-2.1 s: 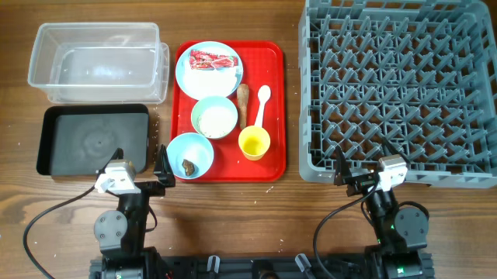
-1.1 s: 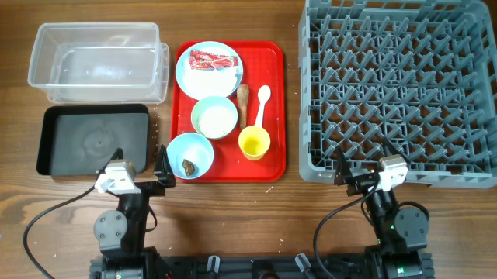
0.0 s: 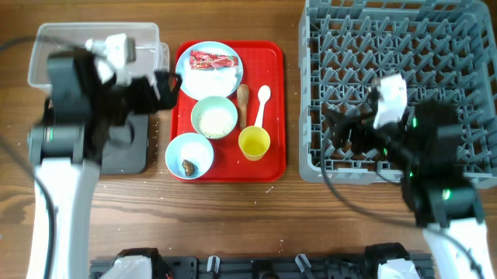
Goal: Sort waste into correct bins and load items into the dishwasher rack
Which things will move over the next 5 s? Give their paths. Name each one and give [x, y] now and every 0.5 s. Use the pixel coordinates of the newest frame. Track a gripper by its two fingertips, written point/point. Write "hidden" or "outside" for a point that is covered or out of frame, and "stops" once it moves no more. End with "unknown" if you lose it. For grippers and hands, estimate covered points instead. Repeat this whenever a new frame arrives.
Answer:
red wrapper: [213, 60] [213, 60] [213, 60] [213, 60] [203, 59] [166, 51] [130, 44] hidden hidden [113, 67] [113, 67]
white napkin: [210, 79] [210, 79] [210, 79] [210, 79] [209, 79] [207, 80] [204, 80] [203, 81] [203, 81] [203, 79] [197, 75]
robot's left gripper: [141, 82]/[180, 79] [193, 63]/[227, 63] [202, 19]/[238, 37] [209, 47]/[235, 70] [214, 64]/[229, 76] [218, 67]/[218, 67] [152, 16]/[152, 16] [106, 45]/[143, 35] [190, 70]/[223, 58] [201, 86]/[218, 77] [194, 55]/[194, 55]
robot's right gripper: [326, 110]/[366, 97] [318, 104]/[355, 99] [317, 105]/[352, 103] stops

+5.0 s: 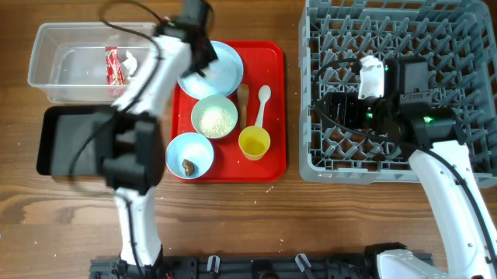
white napkin: [203, 76] [126, 64] [123, 70] stops
light blue bowl: [189, 156] [189, 156] [189, 156] [189, 156] [185, 151] [174, 138] [127, 129] [107, 111] [186, 133] [189, 147] [192, 156]
brown food scrap: [188, 167] [188, 167] [188, 167] [188, 167] hidden [172, 143] [120, 134] [112, 142] [104, 158] hidden hidden
robot's left gripper: [200, 64]/[200, 64] [112, 57]/[145, 41] [145, 103]/[180, 92] [201, 153]/[227, 155] [212, 160]/[212, 160] [197, 135]/[198, 135] [127, 115]/[127, 115] [92, 99]/[92, 99] [187, 121]/[187, 121] [203, 155]/[218, 153] [209, 117]/[227, 122]

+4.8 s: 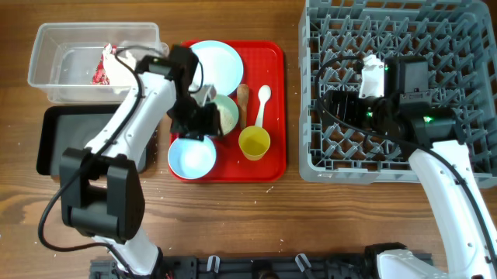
pale green bowl: [215, 116] [215, 116] [215, 116] [216, 116] [217, 114] [218, 112] [170, 113] [118, 124] [114, 115] [96, 105] [95, 106]
white rice: [216, 121] [216, 121] [216, 121] [216, 120] [218, 119] [218, 118] [168, 118] [114, 130] [107, 137] stops
robot's left gripper: [205, 137]/[223, 135] [223, 116]/[237, 127] [226, 115]/[238, 126] [234, 124]/[241, 130] [236, 124]/[240, 129] [237, 125]/[237, 125] [230, 109]/[231, 109] [128, 111]/[128, 111] [112, 99]/[112, 99] [82, 94]/[82, 94] [75, 93]/[75, 93]

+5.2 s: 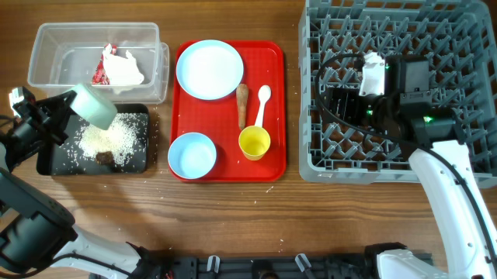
pale green bowl: [94, 106] [125, 99] [181, 99] [206, 114] stops
brownish carrot: [242, 105] [242, 105] [242, 105] [242, 105] [242, 105] [242, 105] [245, 104] [200, 115] [139, 131] [109, 137] [108, 135]
robot's left gripper: [75, 93]/[75, 93] [89, 86]/[89, 86] [213, 89]/[213, 89] [219, 115]/[228, 116] [226, 74]/[246, 77] [235, 93]/[254, 90] [241, 102]/[250, 101] [239, 82]/[243, 81] [100, 115]/[102, 111] [98, 143]/[101, 129] [179, 99]/[206, 89]

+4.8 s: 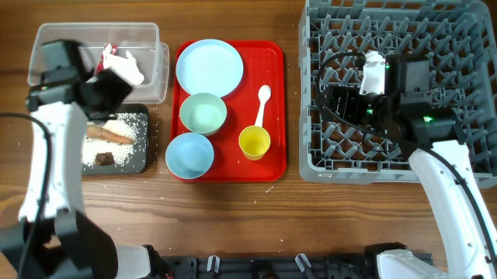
yellow cup: [254, 143] [254, 143] [254, 134] [253, 88] [252, 81] [266, 77] [325, 87] [337, 126] [343, 149] stops
robot's left gripper: [113, 107]/[132, 86] [228, 118]/[256, 120] [244, 139]/[244, 139] [245, 89]/[245, 89] [245, 89]/[245, 89] [246, 92]/[246, 86] [239, 93]/[244, 88] [200, 102]/[210, 98] [191, 97]/[204, 94] [150, 94]/[181, 81] [85, 97]/[122, 73]
robot's right gripper: [316, 99]/[352, 100] [316, 99]/[352, 101] [316, 99]/[352, 101] [281, 83]/[293, 69] [258, 96]/[259, 74] [252, 94]/[254, 79] [344, 84]/[362, 90] [351, 133]/[375, 138] [333, 138]/[368, 145] [231, 77]/[253, 77] [229, 115]/[229, 115]

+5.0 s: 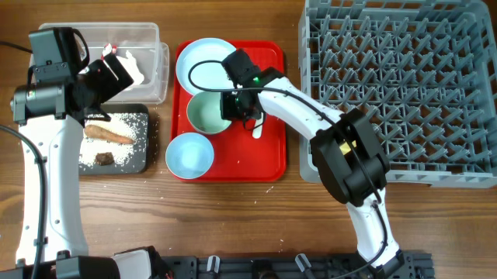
light blue bowl: [189, 156] [189, 156] [189, 156] [189, 156] [189, 156] [191, 151] [201, 144] [285, 72] [356, 15] [371, 11] [355, 37]
pale green bowl: [210, 112] hidden [386, 37] [367, 50] hidden hidden [342, 81] stops
robot's right gripper: [229, 115]/[229, 115] [401, 40]/[402, 40] [398, 33]/[399, 33] [368, 62]/[385, 53] [303, 62]/[335, 48] [207, 133]/[221, 129] [219, 146]/[219, 146] [307, 72]/[307, 72] [389, 17]/[390, 17] [385, 7]/[386, 7] [362, 24]/[380, 13]

